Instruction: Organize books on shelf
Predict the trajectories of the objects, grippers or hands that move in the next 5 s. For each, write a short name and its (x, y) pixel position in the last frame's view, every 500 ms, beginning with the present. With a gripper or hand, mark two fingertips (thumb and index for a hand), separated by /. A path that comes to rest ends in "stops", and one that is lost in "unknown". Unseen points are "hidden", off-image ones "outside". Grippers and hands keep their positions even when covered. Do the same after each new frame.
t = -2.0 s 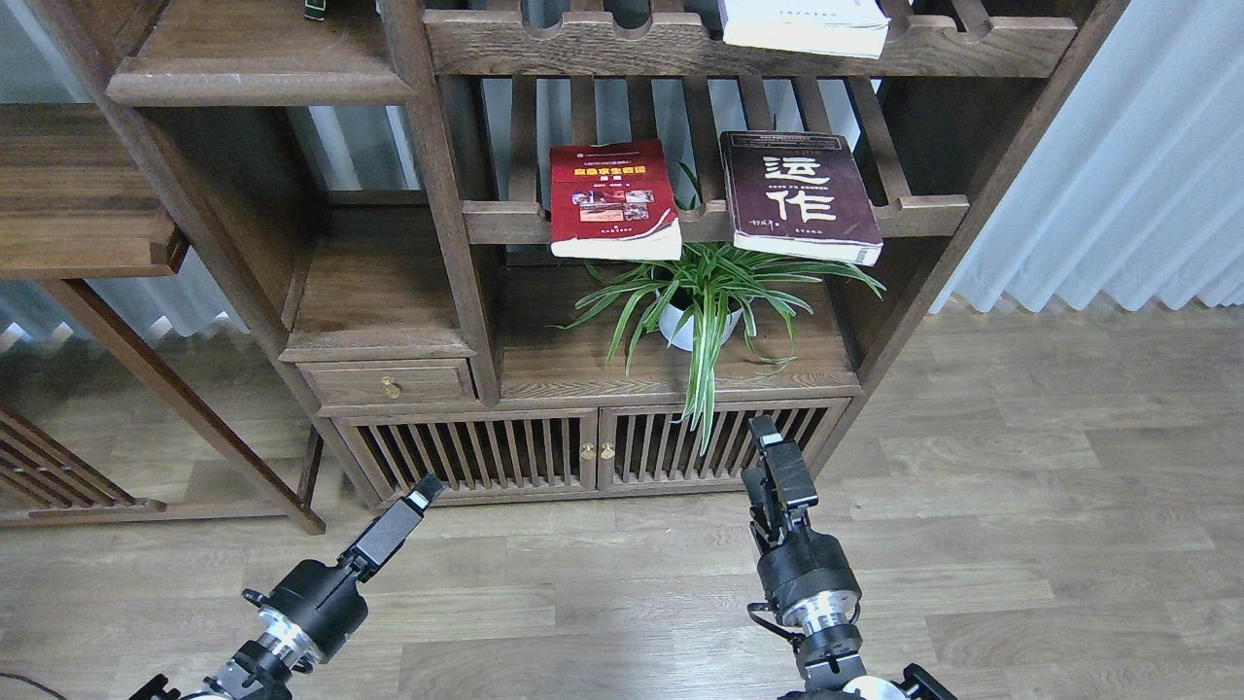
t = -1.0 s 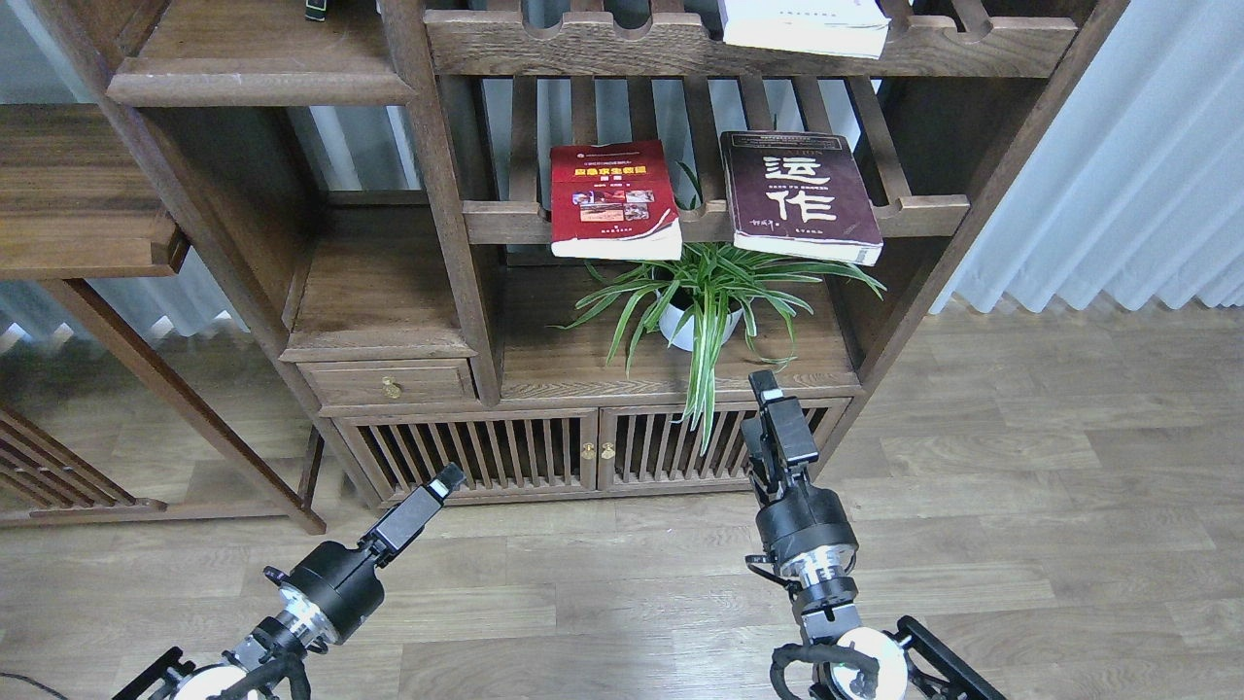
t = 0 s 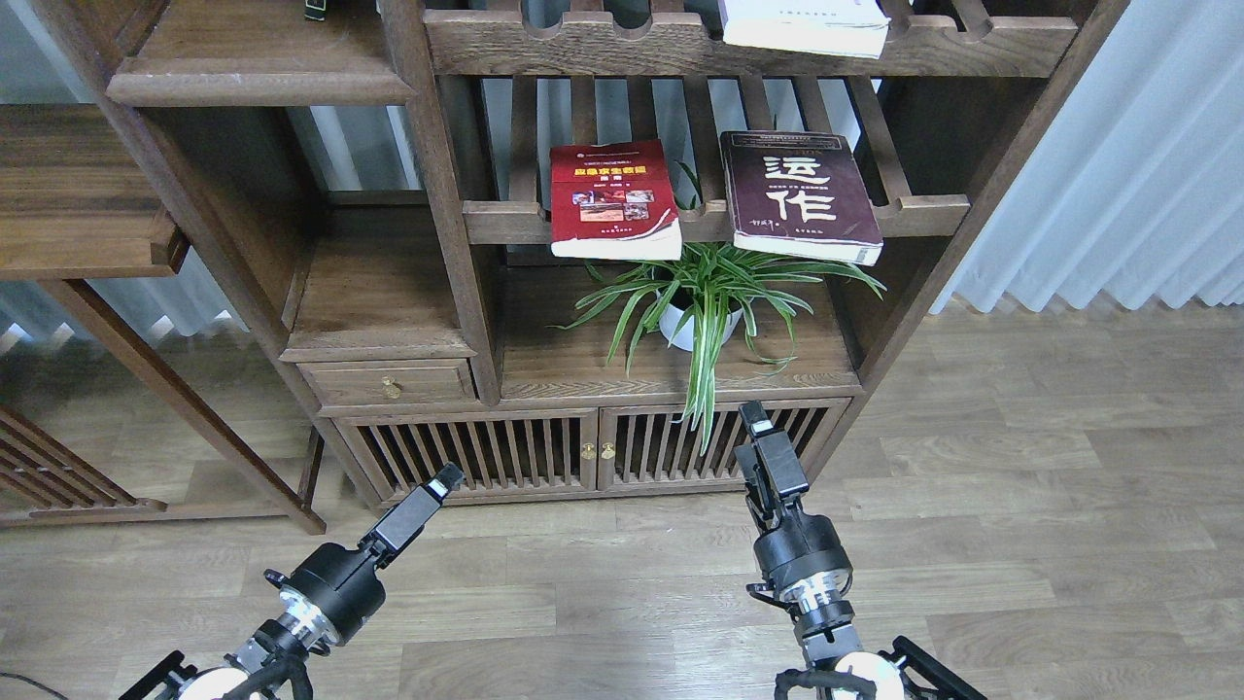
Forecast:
robot's left gripper: (425, 453)/(482, 514) (380, 425)/(446, 478) (378, 418)/(444, 472) (366, 418)/(433, 470) (367, 414)/(434, 467) (365, 413)/(433, 465) (357, 405)/(427, 456) (355, 396)/(425, 447) (351, 394)/(422, 446) (355, 404)/(423, 455) (385, 445)/(447, 497)
robot's right gripper: (789, 411)/(711, 433) (803, 397)/(728, 420) (822, 298)/(744, 311) (847, 272)/(770, 280) (857, 264)/(783, 271) (859, 261)/(785, 268) (867, 256)/(794, 264) (861, 254)/(787, 263) (852, 249)/(776, 252) (807, 353)/(732, 352) (767, 484)/(694, 497)

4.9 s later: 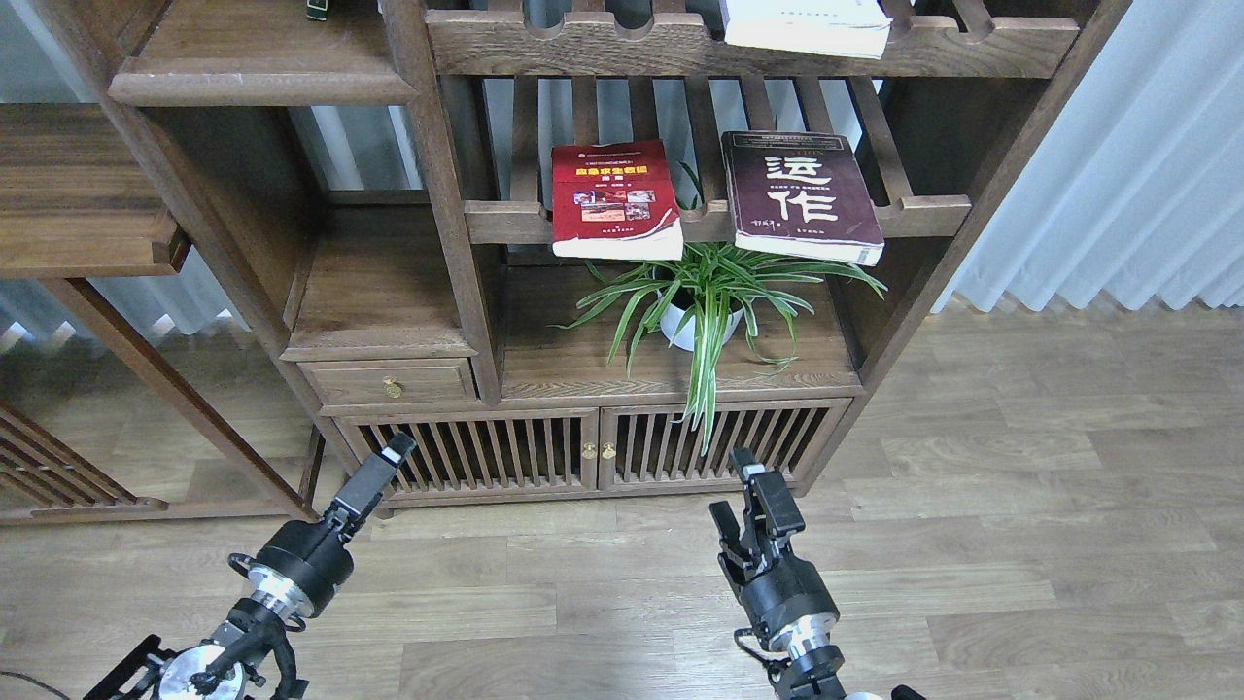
robot's left gripper: (377, 433)/(441, 484) (373, 593)/(419, 650) outside outside outside outside stops
robot's right gripper: (765, 472)/(692, 486) (820, 585)/(749, 600) outside outside outside stops

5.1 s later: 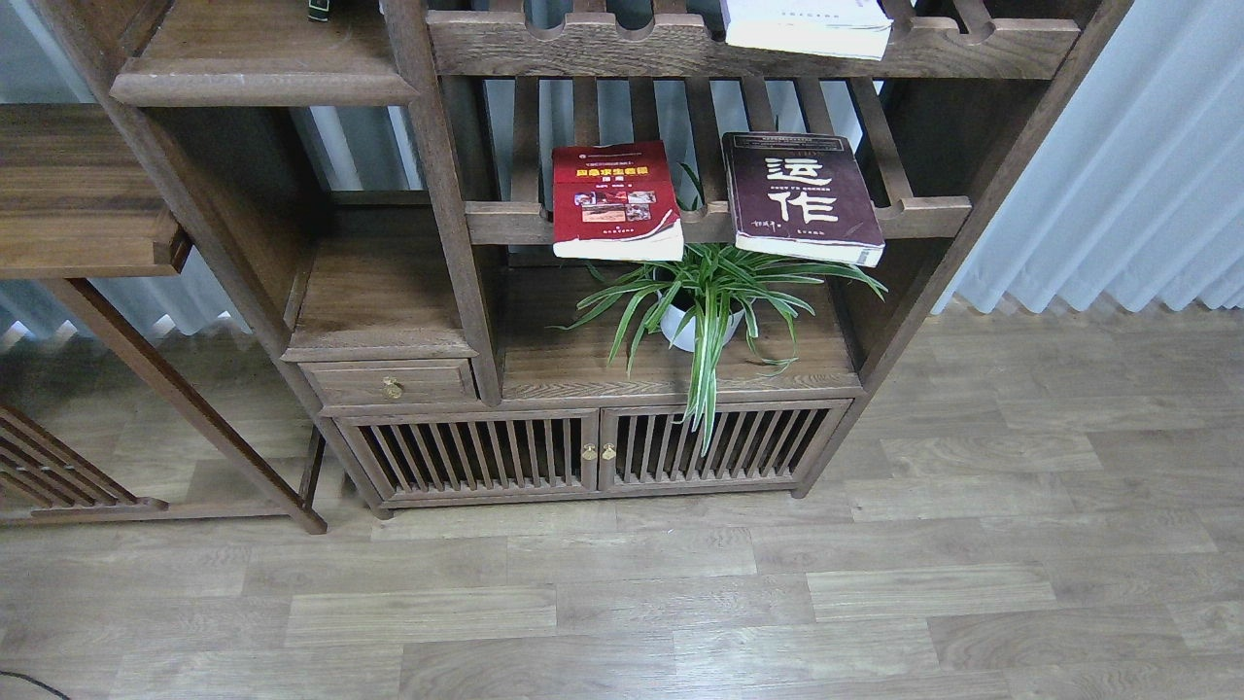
hand on the right: outside outside outside outside outside outside outside outside outside (822, 574)/(835, 594) (695, 635)/(694, 650)

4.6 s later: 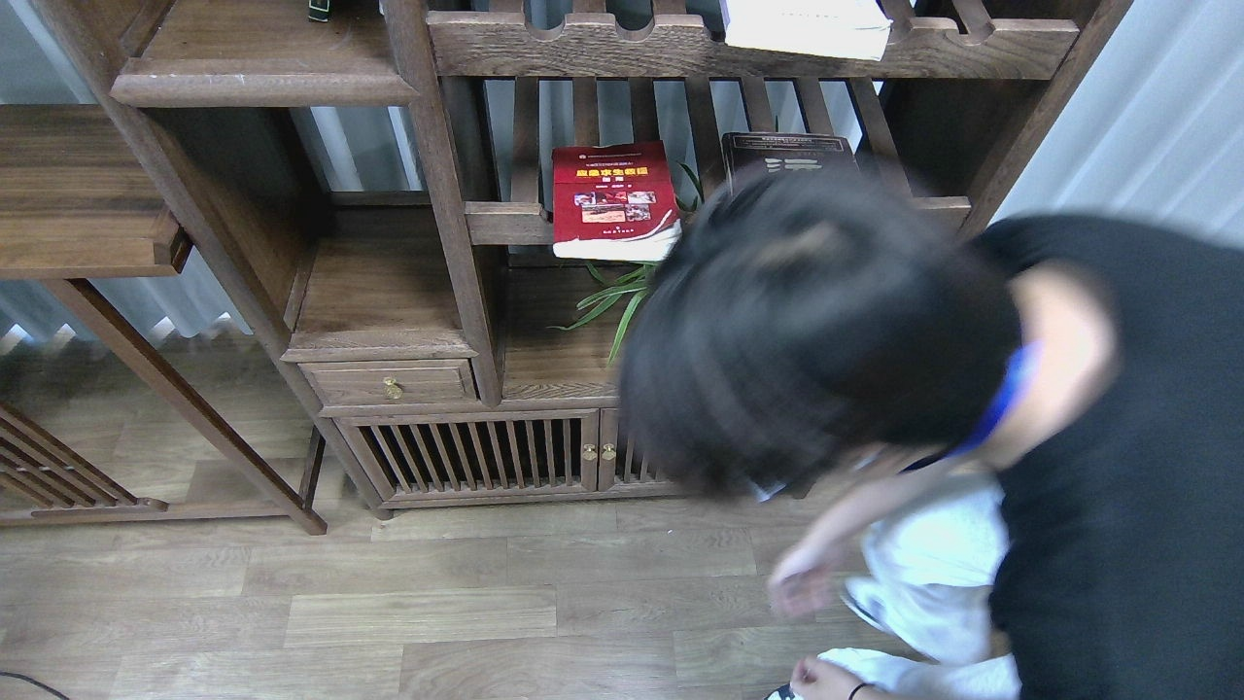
hand on the right: (772, 591)/(781, 616) (673, 647)/(670, 659) (579, 698)/(564, 698) (582, 698)/(565, 698) (574, 698)/(557, 698) (554, 698)/(537, 696) outside outside outside outside outside

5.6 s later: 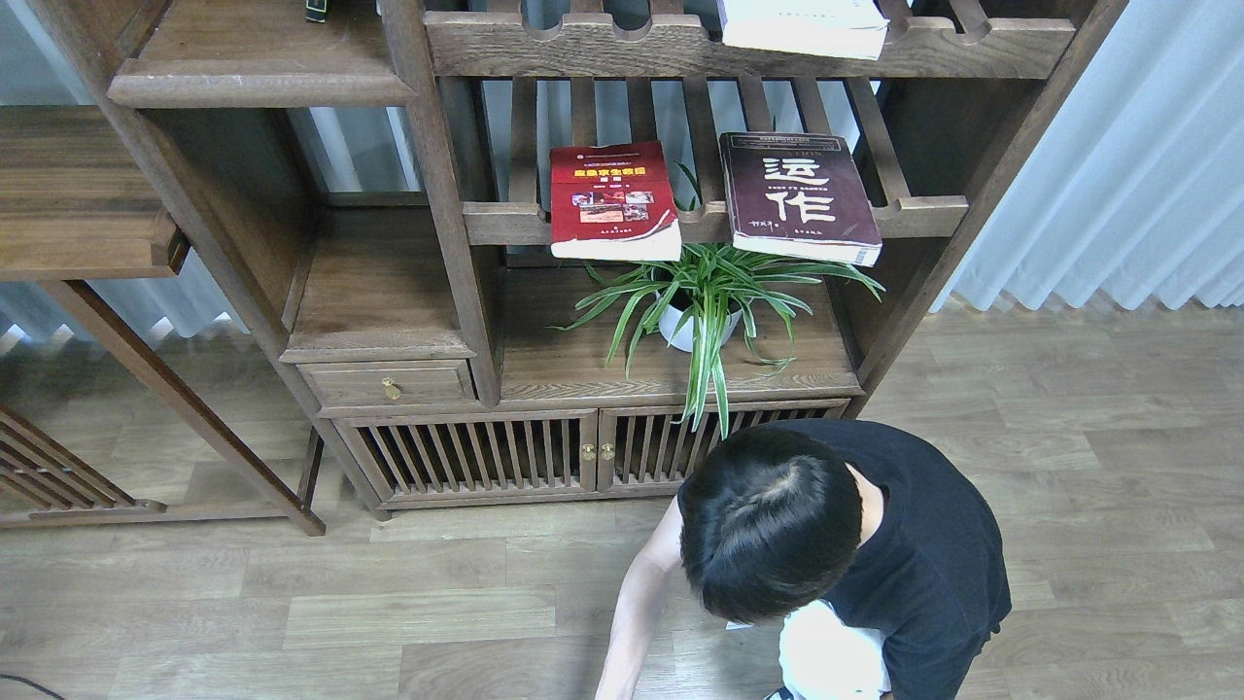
hand on the left: outside outside outside outside outside outside (805, 663)/(787, 682) (952, 642)/(917, 649) outside outside outside
hand on the right: outside outside outside outside outside outside (686, 692)/(663, 671) (801, 633)/(799, 610) (946, 628)/(930, 605) (1176, 593)/(1168, 571) (1228, 579)/(1205, 564)

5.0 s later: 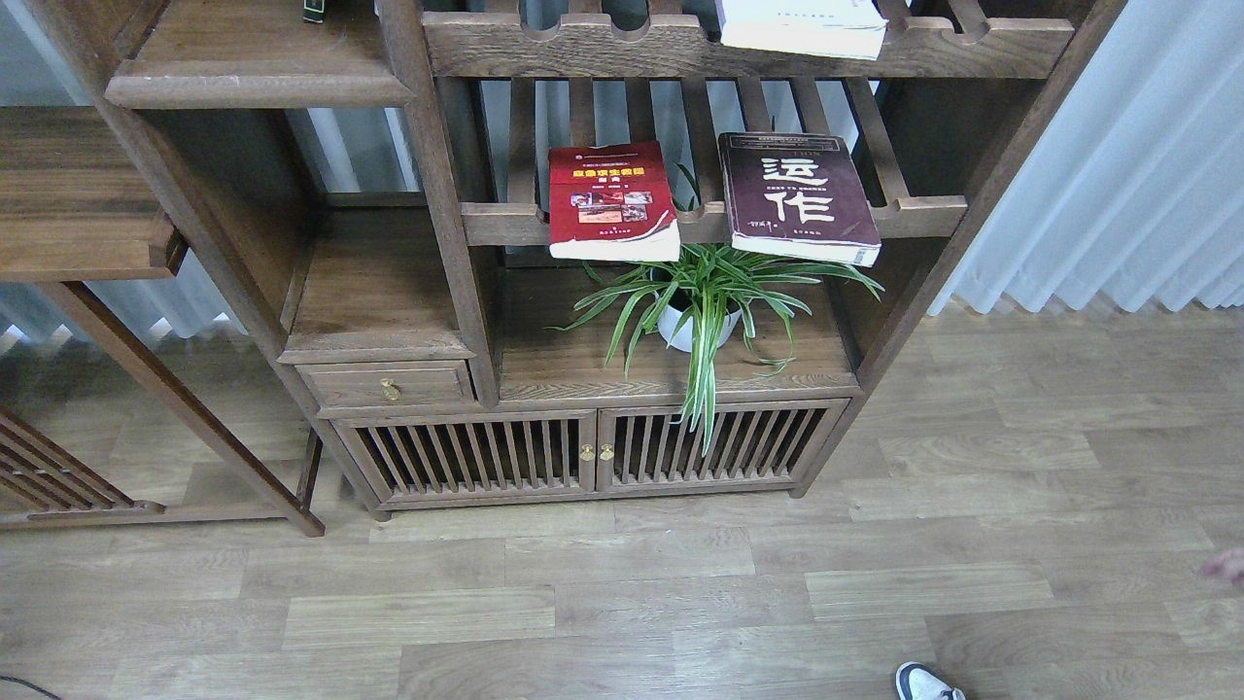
hand on the left: outside (750, 418)/(725, 426) (426, 213)/(370, 213) (251, 109)/(169, 94) (113, 29)/(9, 1) (113, 37)/(6, 6) (110, 36)/(5, 8) stops
hand on the right: (1228, 585)/(1205, 570) (1192, 181)/(1186, 241) outside outside outside outside outside outside outside outside outside

